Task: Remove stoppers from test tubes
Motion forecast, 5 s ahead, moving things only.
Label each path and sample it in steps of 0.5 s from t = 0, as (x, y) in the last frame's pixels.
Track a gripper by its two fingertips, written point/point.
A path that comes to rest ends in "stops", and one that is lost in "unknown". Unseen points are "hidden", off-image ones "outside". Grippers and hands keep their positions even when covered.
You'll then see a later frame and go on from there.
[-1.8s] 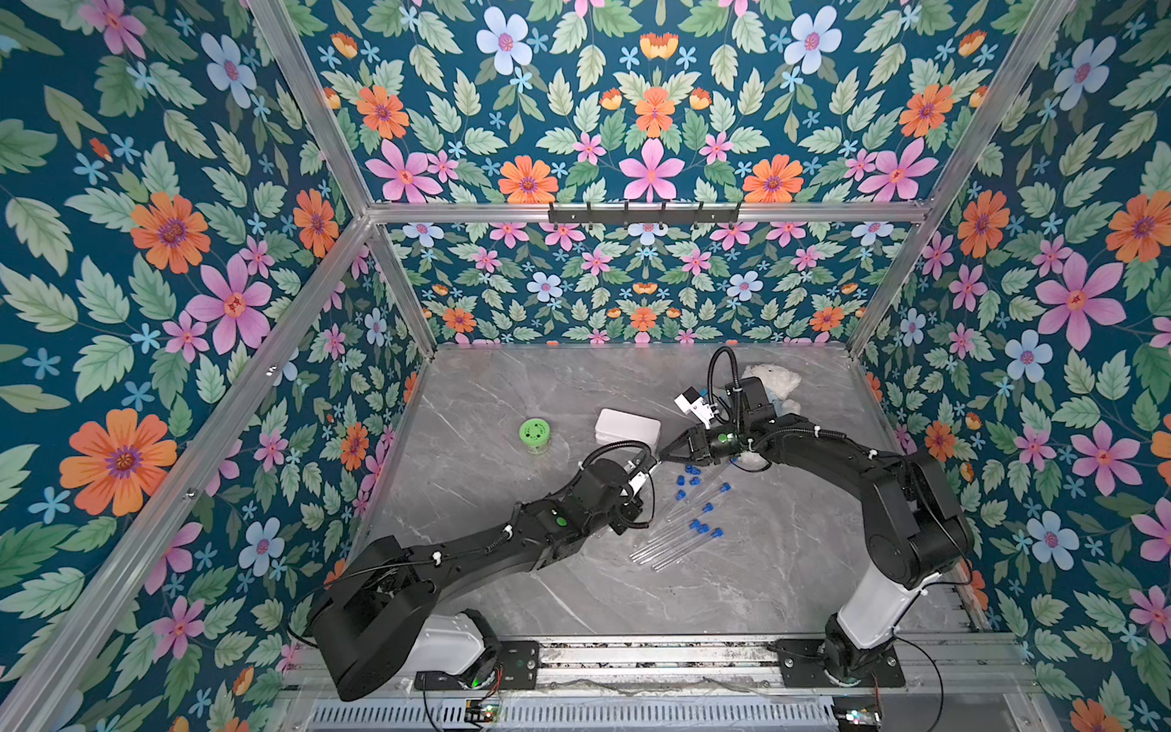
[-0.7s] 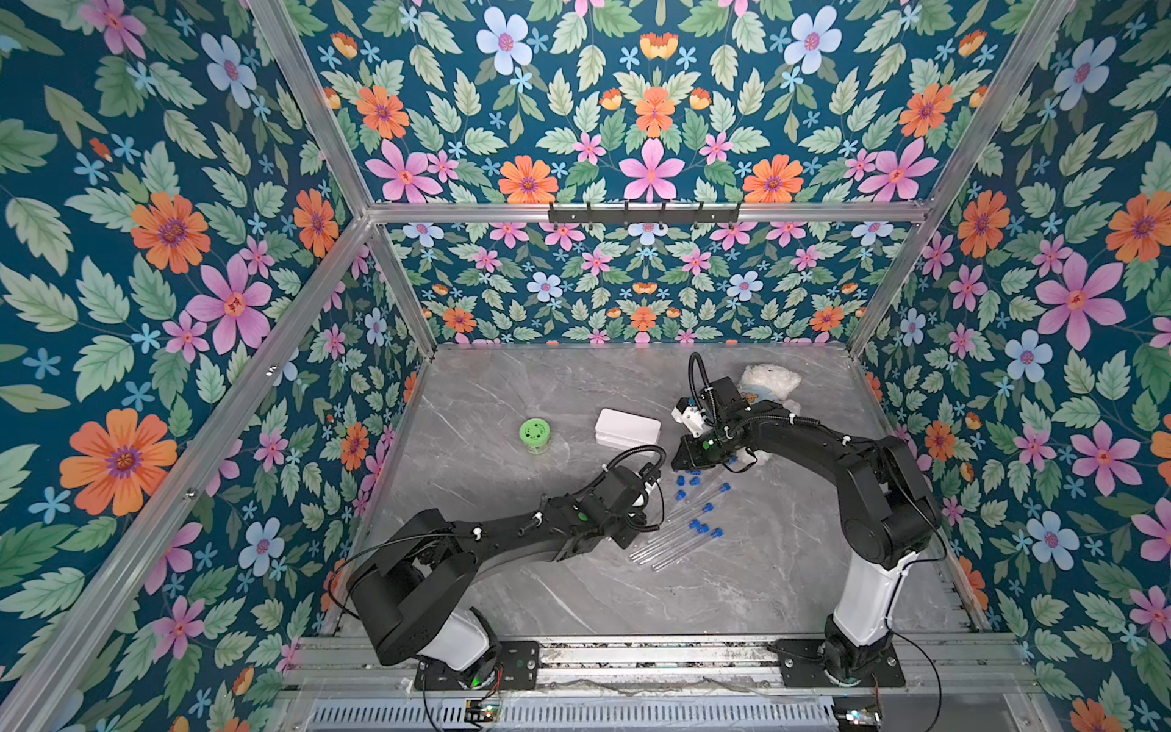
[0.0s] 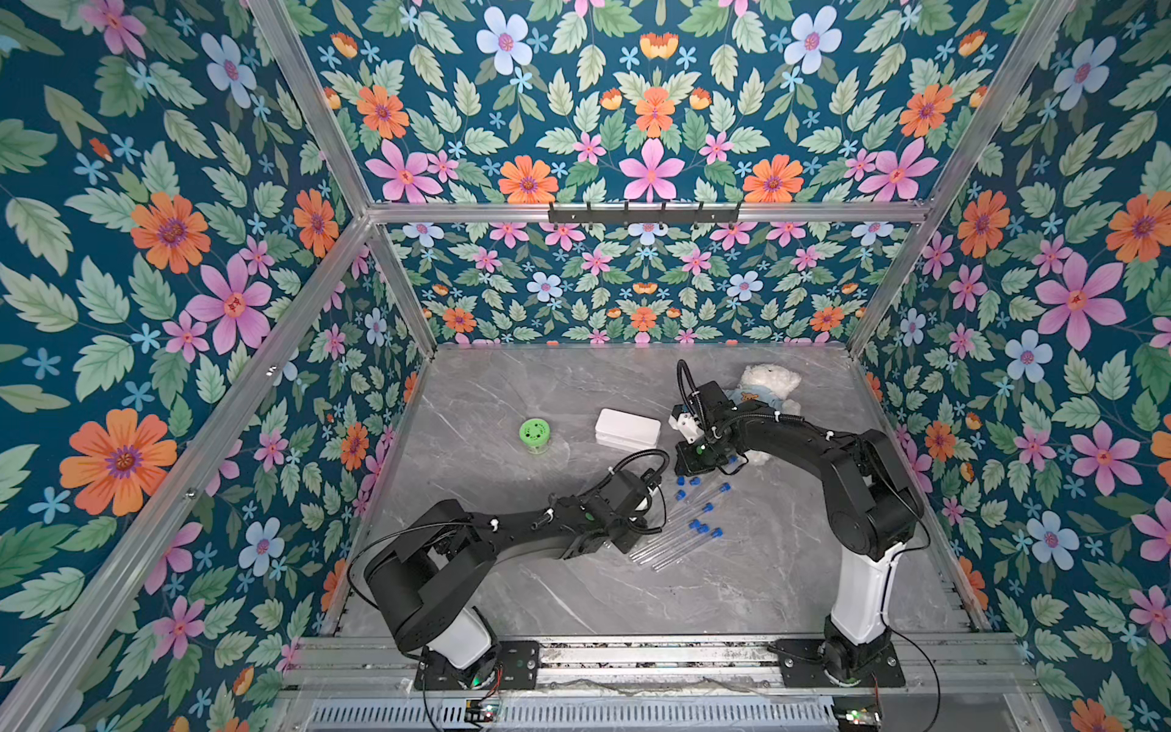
robot's left gripper: (633, 516)/(637, 520) (634, 517)/(638, 521) (634, 518)/(638, 522) (633, 512)/(642, 520) (644, 509)/(653, 519) (653, 509)/(662, 519) (654, 511)/(662, 521) (654, 515)/(662, 524) (656, 513)/(664, 522) (653, 517)/(657, 521) (647, 507)/(651, 512)
robot's right gripper: (677, 472)/(681, 471) (677, 472)/(682, 471) (677, 473)/(683, 471) (677, 470)/(685, 467) (683, 455)/(707, 455) (684, 446)/(708, 447) (684, 445)/(708, 447) (685, 445)/(709, 447) (690, 440)/(714, 443) stops

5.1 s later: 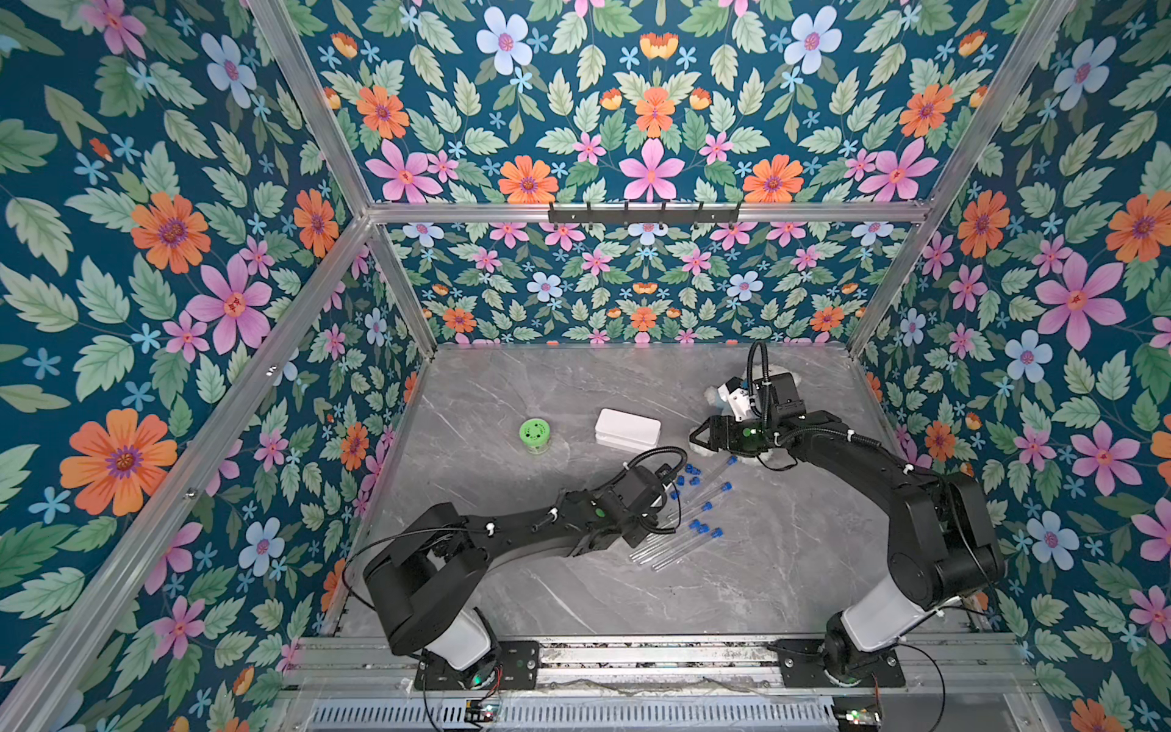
clear test tube: (668, 474) (644, 472) stops
blue stopper: (682, 463) (661, 457) stops
robot's left gripper: (641, 506)/(645, 510) (619, 499)/(624, 503) (621, 494)/(625, 499) (622, 493)/(626, 497) (623, 490)/(627, 494) (625, 489)/(629, 493) (626, 489)/(630, 493) (626, 489)/(630, 493) (628, 489)/(632, 493) stops
robot's right gripper: (691, 438)/(714, 442) (663, 450)/(677, 454) (651, 457)/(660, 461) (647, 459)/(654, 462) (645, 461)/(652, 464) (645, 463)/(650, 465) (646, 463)/(649, 465) (648, 463)/(650, 464) (651, 462)/(653, 462) (657, 458)/(659, 459) (662, 455)/(663, 455)

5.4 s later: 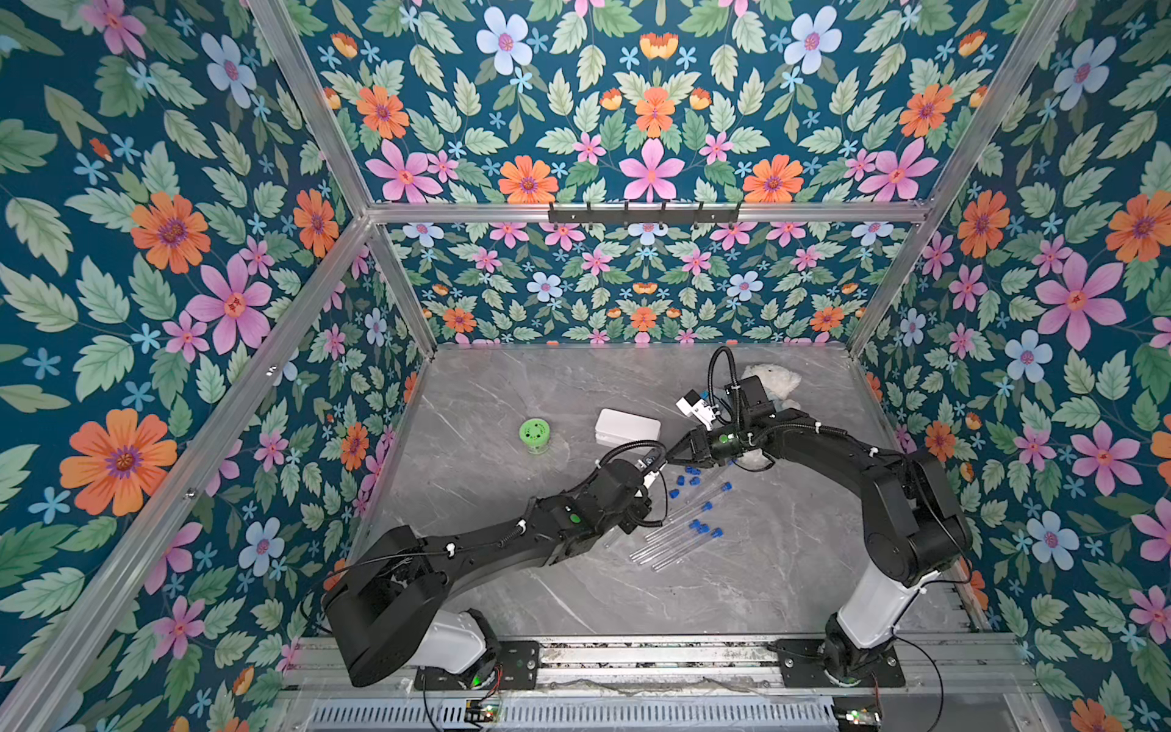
clear test tube: (648, 470) (645, 483) (644, 502) (644, 518) stops
blue stopper: (666, 454) (673, 452) (676, 463) (680, 471) (683, 475) (688, 478) (692, 479) (692, 479) (692, 479) (692, 479) hidden
robot's left gripper: (638, 486)/(642, 490) (630, 505)/(633, 510) (636, 516)/(640, 520) (638, 526)/(642, 531) (638, 527)/(642, 532) (637, 528)/(641, 532) (636, 525)/(643, 532) (637, 519)/(645, 528) (636, 514)/(645, 524) (648, 515)/(658, 527) (667, 519)/(676, 532)
robot's right gripper: (666, 457)/(668, 458) (673, 447)/(675, 448) (676, 463)/(679, 463) (678, 472)/(682, 471) (677, 475)/(681, 474) (678, 476)/(682, 475) (676, 476)/(684, 474) (675, 472)/(686, 470) (684, 461)/(697, 459) (701, 440)/(727, 444) (715, 432)/(743, 442)

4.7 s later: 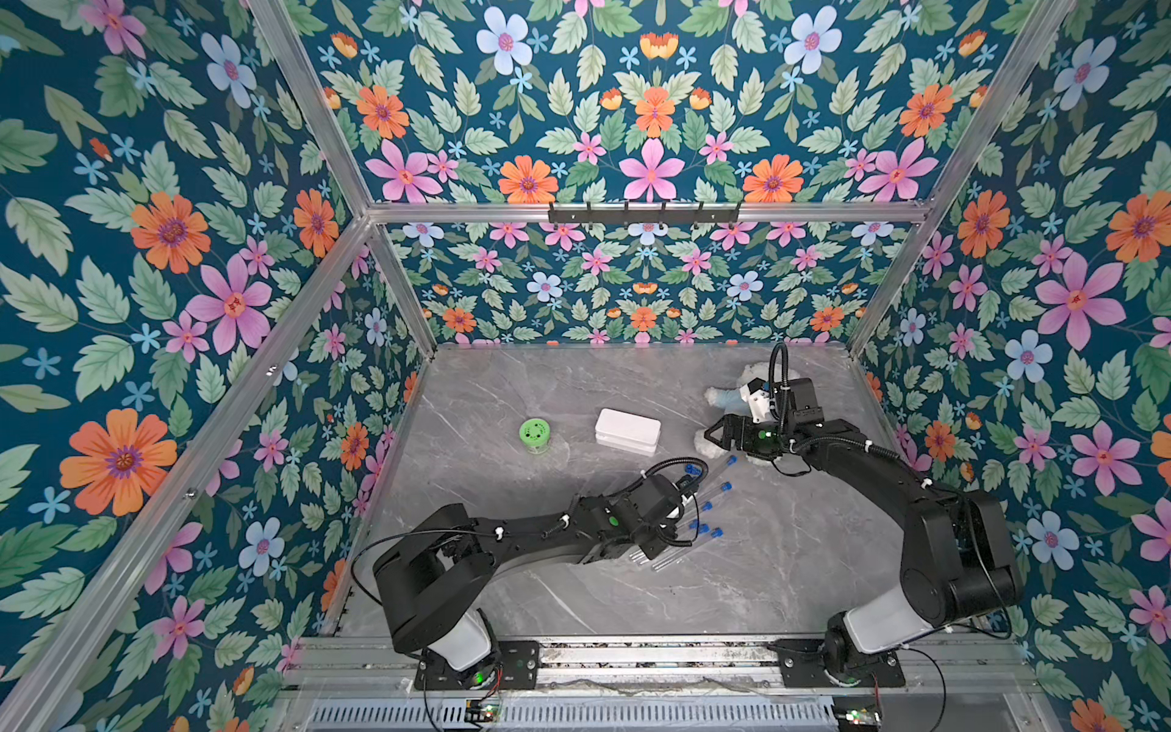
clear test tube: (706, 483) (706, 483) (706, 483) (706, 483) (706, 483) (706, 483) (706, 483) (709, 477) (713, 453) (677, 457) (661, 462)
robot's left gripper: (661, 515)/(671, 527) (672, 518)/(681, 531) (686, 497)/(693, 508) (705, 479)/(712, 489) (710, 475)/(717, 484) (708, 472)/(715, 481) (711, 472)/(717, 480) (711, 473)/(715, 478) (708, 461)/(711, 466) (660, 480)/(664, 485) (635, 490)/(639, 495)
robot's right gripper: (707, 435)/(734, 442) (715, 430)/(743, 440) (727, 427)/(754, 438) (753, 422)/(781, 437) (760, 420)/(789, 436) (764, 420)/(793, 437) (771, 419)/(801, 438) (776, 419)/(806, 437) (772, 419)/(802, 438) (732, 418)/(760, 430) (692, 427)/(716, 432)

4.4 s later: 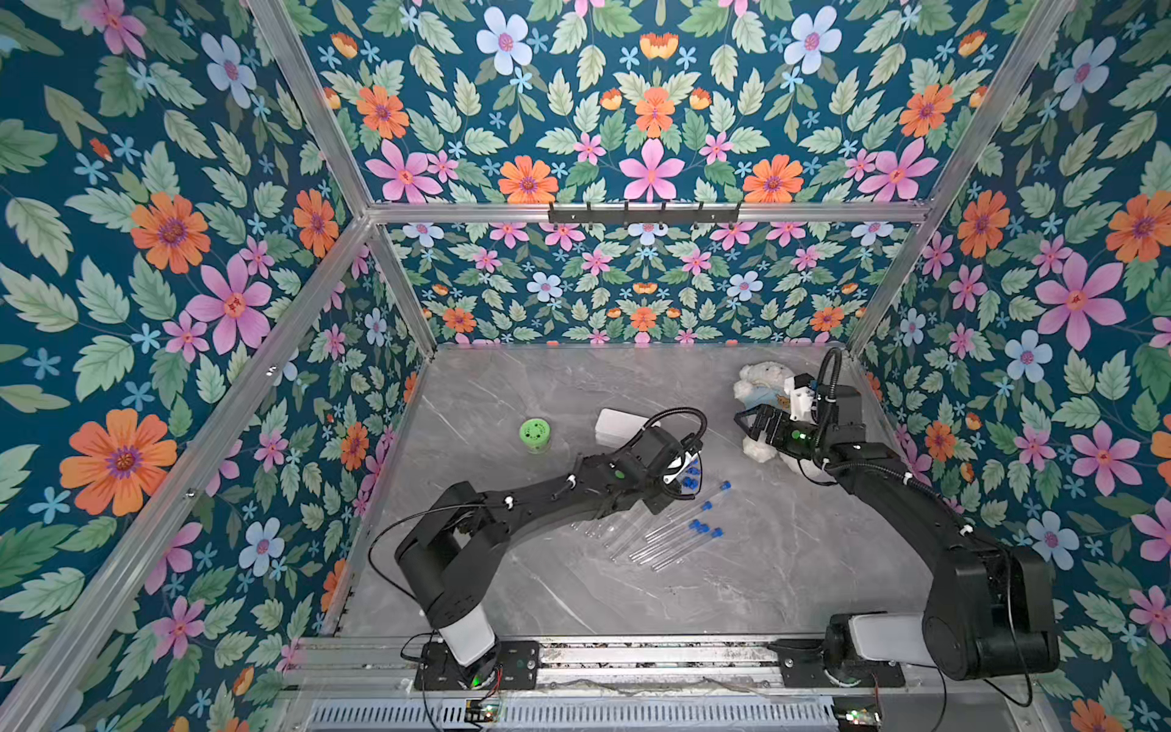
clear test tube: (681, 456) (664, 461) (648, 465) (631, 470) stops
robot's left gripper: (669, 476)/(672, 481) (638, 490)/(642, 495) (627, 488)/(631, 493) (626, 485)/(630, 490) (627, 486)/(631, 491) (628, 488)/(633, 492) (629, 487)/(634, 492) (630, 487)/(634, 491) (634, 482)/(638, 486) stops
robot's right gripper: (737, 417)/(766, 430) (700, 424)/(726, 430) (664, 447)/(680, 451) (654, 456)/(663, 459) (650, 460)/(656, 463) (648, 462)/(653, 465) (648, 463)/(651, 465) (651, 462)/(652, 463) (658, 457)/(659, 458) (665, 452)/(666, 454) (668, 451)/(669, 452)

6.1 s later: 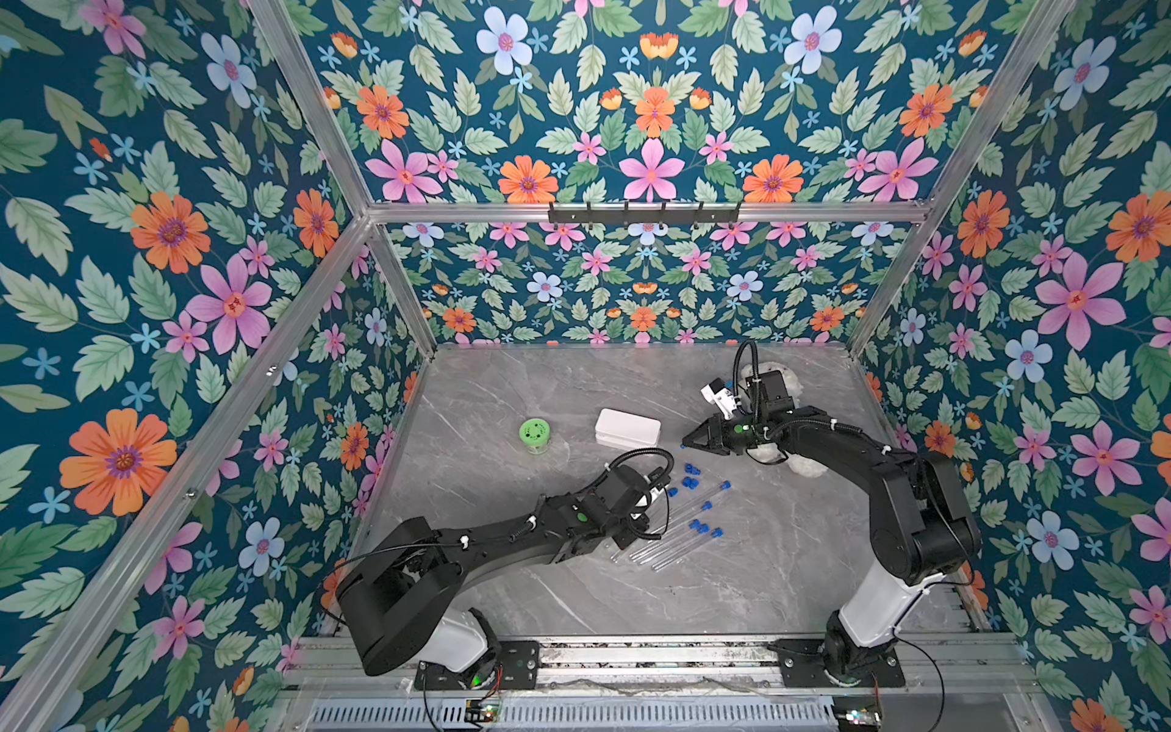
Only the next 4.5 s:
clear test tube: (648, 489) (644, 500) (642, 508) (642, 513) stops
blue stopper: (682, 443) (690, 456) (691, 462) stops
robot's right gripper: (684, 441)/(686, 442) (690, 456)/(693, 456) (692, 461)/(695, 461) (686, 465)/(689, 465) (683, 468)/(687, 468) (681, 469)/(687, 468) (680, 467)/(688, 466) (689, 455)/(696, 454) (700, 443)/(707, 443) (711, 436)/(725, 437)

